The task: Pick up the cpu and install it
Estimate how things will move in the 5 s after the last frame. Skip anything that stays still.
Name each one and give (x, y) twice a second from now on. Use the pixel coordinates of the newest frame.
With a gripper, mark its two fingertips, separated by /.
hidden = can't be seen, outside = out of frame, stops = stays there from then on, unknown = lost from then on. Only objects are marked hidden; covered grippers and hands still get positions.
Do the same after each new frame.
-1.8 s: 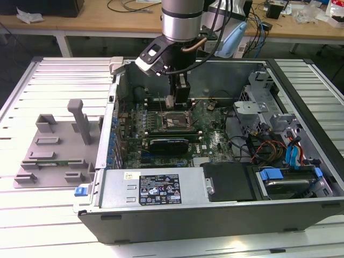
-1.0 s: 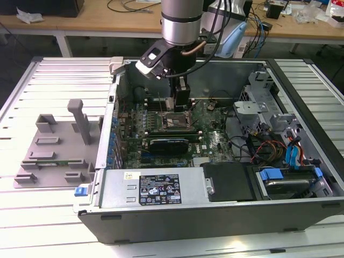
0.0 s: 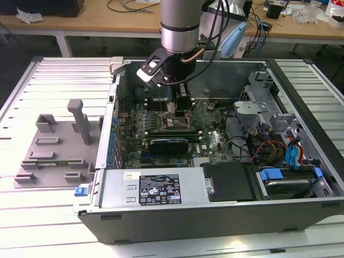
silver CPU chip: (176, 109) (176, 111) (176, 112) (176, 114) (176, 115) (176, 116) (176, 116) stops
gripper: (179, 116)/(176, 105) (179, 119)/(176, 108) (179, 120)/(176, 109) (180, 122)/(177, 111) (180, 123)/(178, 112) (180, 124)/(178, 113) (179, 124)/(177, 113) (179, 124)/(177, 113) (178, 125)/(176, 114) stops

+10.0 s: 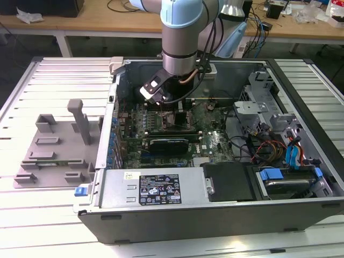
gripper: (179, 127)/(177, 116) (178, 126)/(177, 115) (179, 127)/(177, 115) (179, 127)/(177, 116) (179, 127)/(177, 116) (179, 127)/(177, 116) (179, 126)/(177, 113) (179, 117)/(178, 114) (178, 116)/(178, 116) (177, 118)/(177, 118) (177, 120)/(177, 120)

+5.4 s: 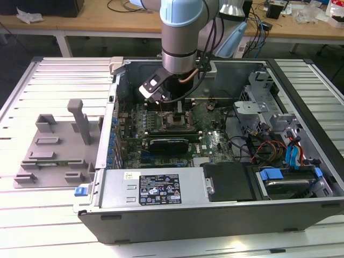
gripper: (177, 120)/(177, 120) (177, 120)/(177, 120) (178, 115)/(178, 115) (178, 112)/(178, 112) (178, 112)/(178, 112) (178, 112)/(178, 112) (178, 112)/(178, 112) (178, 110)/(178, 110) (178, 109)/(178, 109) stops

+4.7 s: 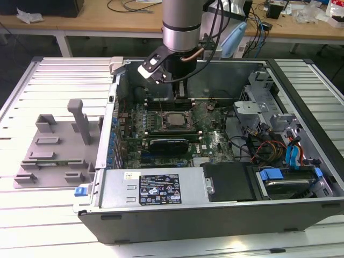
gripper: (179, 108)/(179, 108) (183, 108)/(183, 107) (187, 107)/(187, 107) (193, 107)/(192, 107) (196, 107)/(196, 106) (196, 104)/(196, 104) (204, 104)/(204, 104) (213, 104)/(213, 104) (216, 107)/(216, 107) stops

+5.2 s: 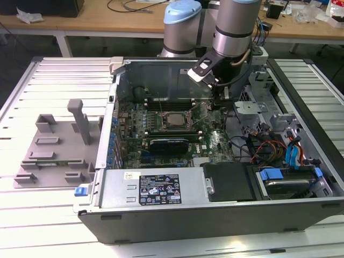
metal socket retention frame: (198, 112) (198, 112) (198, 112) (196, 112) (192, 111) (190, 110) (186, 111) (179, 117) (176, 119) stops
gripper: (215, 109)/(215, 109) (214, 109)/(214, 109) (213, 109)/(213, 109) (210, 109)/(210, 109) (204, 110)/(204, 109) (198, 109)/(198, 109) (192, 109)/(192, 108) (190, 109)/(190, 109) (187, 109)/(187, 109) (182, 110)/(182, 110) (179, 112)/(179, 112)

